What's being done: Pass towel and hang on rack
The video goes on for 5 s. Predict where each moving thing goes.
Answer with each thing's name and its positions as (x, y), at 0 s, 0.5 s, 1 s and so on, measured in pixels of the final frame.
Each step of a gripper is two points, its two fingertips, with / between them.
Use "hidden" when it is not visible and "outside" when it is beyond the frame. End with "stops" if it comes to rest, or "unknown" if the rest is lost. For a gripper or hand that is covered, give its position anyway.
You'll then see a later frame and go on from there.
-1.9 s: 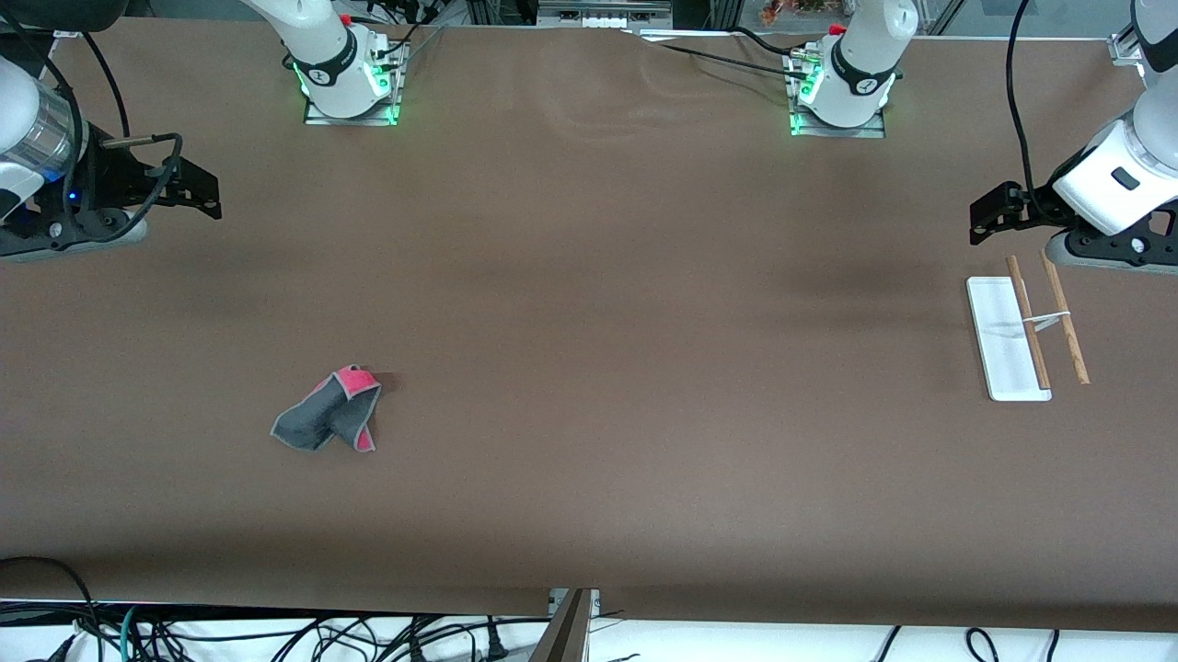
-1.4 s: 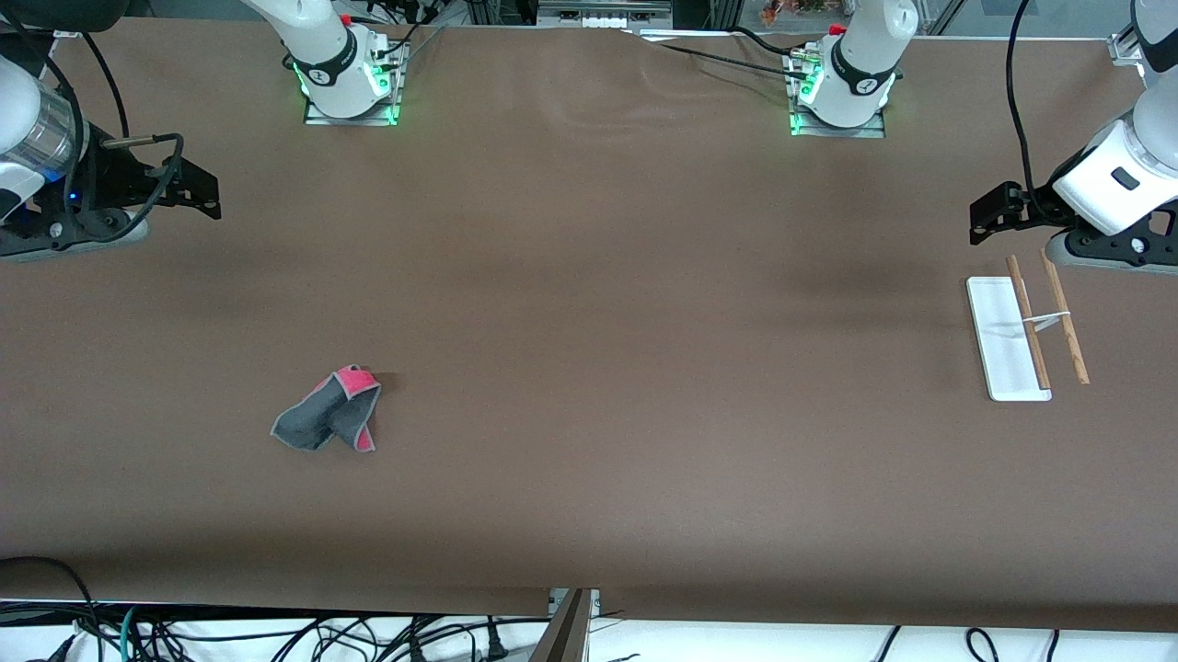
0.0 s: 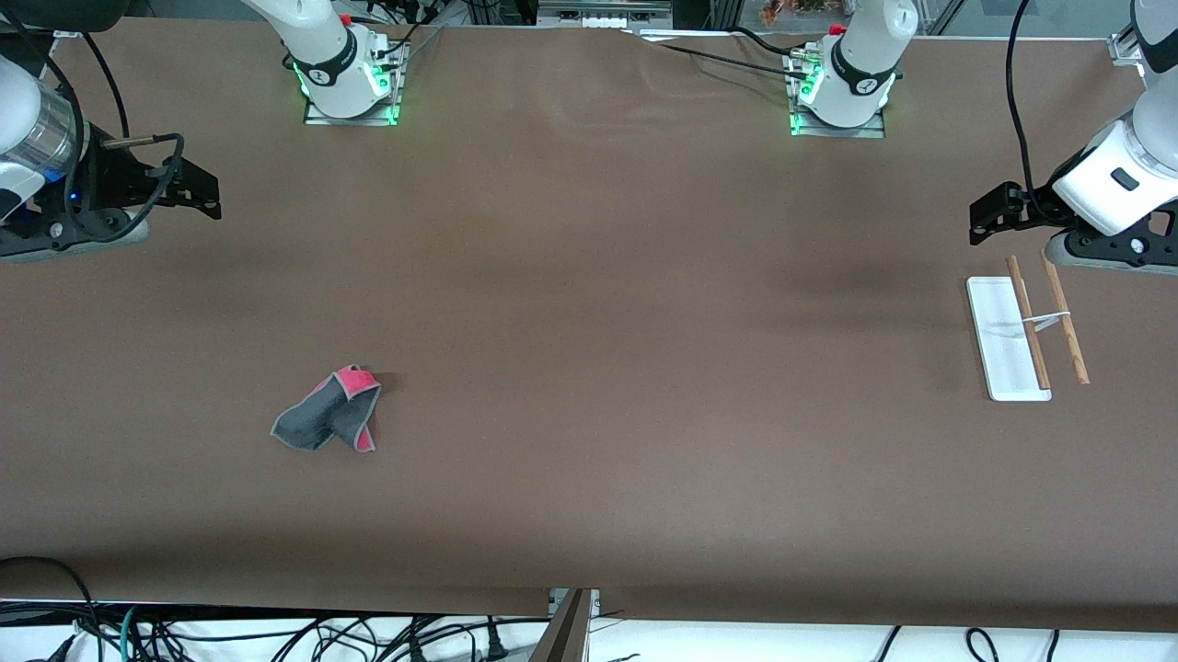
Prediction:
robot's right gripper: (140, 226)/(214, 213) (140, 226)/(214, 213) (140, 226)/(214, 214) (148, 232)/(221, 219) (208, 307)/(272, 294) (292, 378)/(347, 364) (334, 395)/(381, 376) (332, 409)/(375, 389) (338, 410)/(380, 390) (341, 403)/(381, 384) (355, 387)/(383, 374)

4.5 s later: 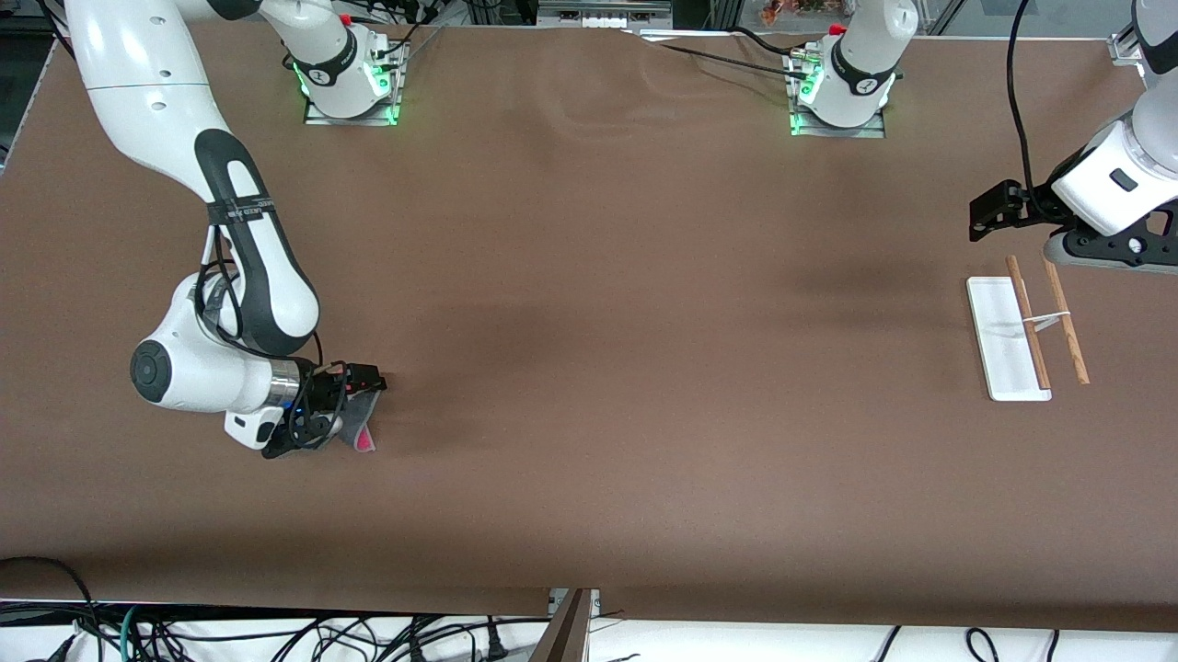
grey and pink towel: (331, 410) (334, 409) (338, 408) (343, 405) (367, 381) (439, 335) (535, 288) (606, 254) (648, 239) (664, 235) (663, 229)
robot's left gripper: (974, 234)/(1047, 241) (974, 233)/(1047, 240) (974, 233)/(1047, 240) (973, 232)/(1047, 239) (973, 232)/(1047, 239) (973, 232)/(1047, 239) (971, 230)/(1043, 237) (909, 229)/(969, 244) (823, 226)/(866, 261) (772, 241)/(796, 283) (747, 254)/(760, 302)
robot's right gripper: (341, 403)/(381, 384) (354, 388)/(384, 374) (364, 376)/(365, 375) (355, 378)/(356, 378) (350, 358)/(350, 358) (422, 300)/(423, 300) (533, 242)/(534, 242) (621, 208)/(622, 209) (669, 190)/(670, 191) (685, 183)/(686, 183) (685, 183)/(686, 184)

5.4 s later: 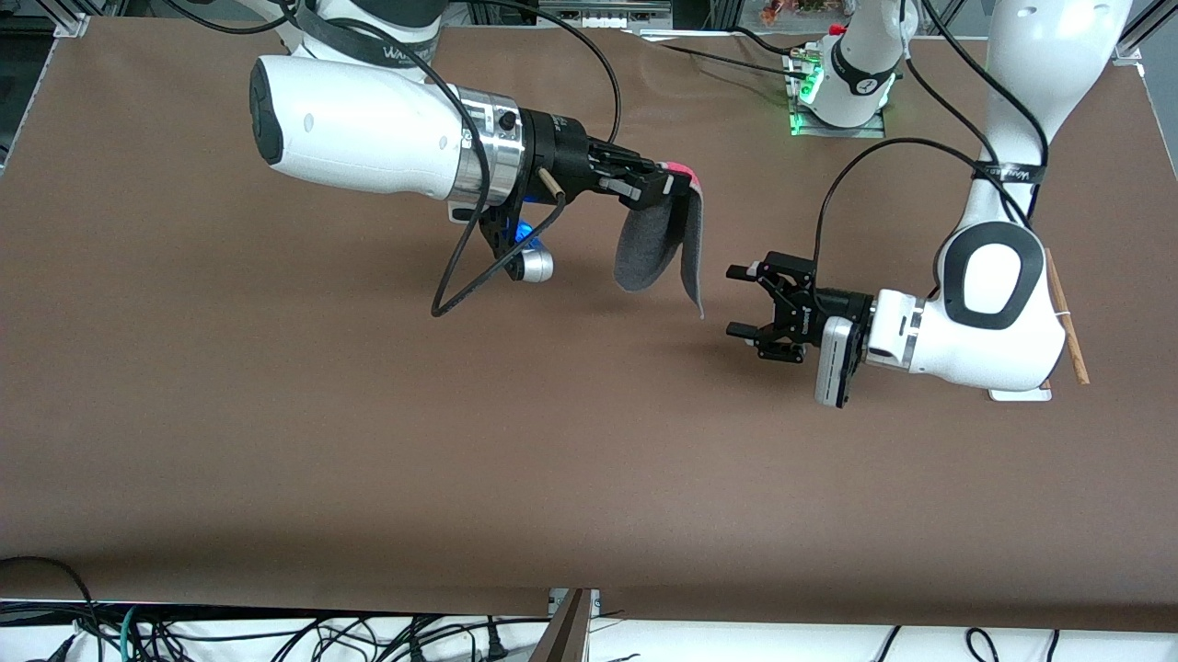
grey and pink towel: (663, 232) (663, 234) (661, 230) (663, 232) (659, 232) (666, 252) (693, 334) (697, 302) (804, 298) (930, 307) (995, 311)
robot's left gripper: (729, 272)/(729, 324) (715, 284)/(708, 337) (697, 271)/(685, 321) (700, 260)/(686, 306) (690, 278)/(689, 280) (703, 273)/(702, 274) (703, 273)/(703, 275) (736, 263)/(735, 264) (836, 255)/(836, 256) (995, 264)/(995, 265) (1048, 264)/(1049, 265)
robot's right gripper: (685, 183)/(686, 184) (685, 183)/(686, 184) (685, 183)/(686, 184) (685, 184)/(686, 184) (685, 184)/(686, 184) (685, 184)/(686, 185) (666, 179)/(697, 206) (615, 218)/(650, 254) (468, 265)/(500, 288) (296, 236)/(336, 234) (176, 245)/(244, 243)

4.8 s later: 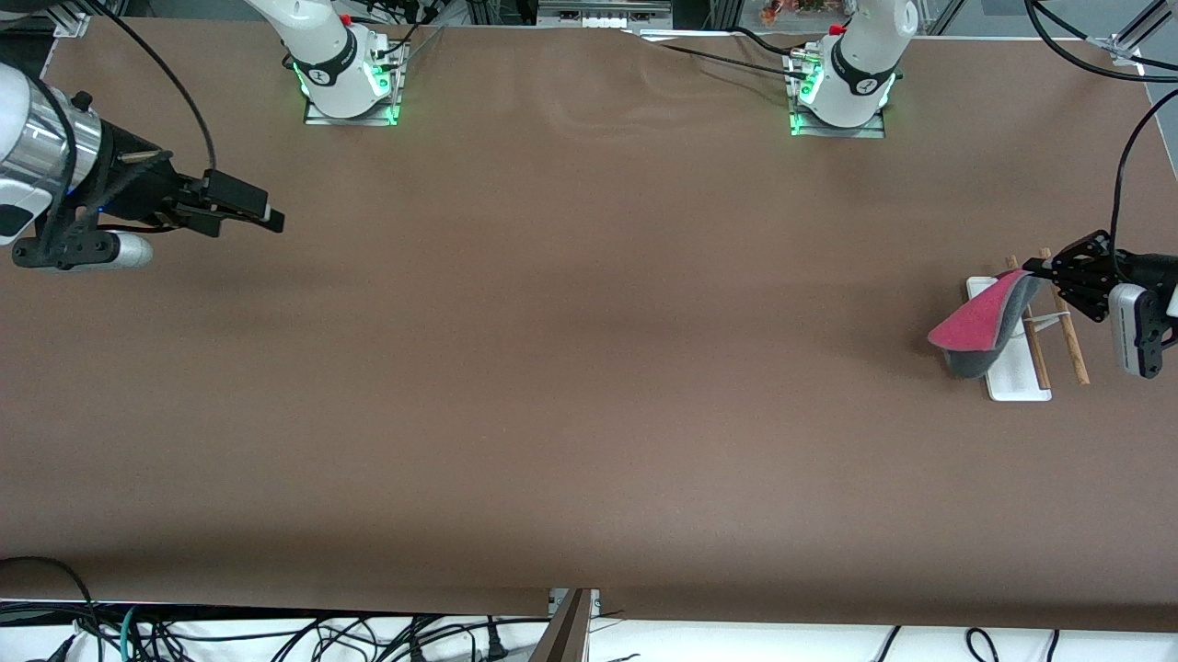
grey and pink towel: (981, 324) (1012, 295) (1009, 300) (1040, 295) (1052, 298) (1044, 298) (1033, 298) stops
robot's left gripper: (1026, 265)/(1026, 266) (1069, 261)/(1070, 262) (1078, 259)/(1078, 260) (1103, 251)/(1104, 251) (1137, 259)/(1138, 259) (1127, 277)/(1128, 277) (1107, 281)/(1116, 292) (1142, 287)/(1173, 318) (1127, 285)/outside (1045, 264)/(1121, 276) (1005, 232)/(1078, 237)
robot's right gripper: (221, 230)/(279, 225) (144, 249)/(218, 250) (90, 246)/(166, 253) (92, 247)/(169, 252) (92, 249)/(169, 250) (98, 252)/(175, 253) stops

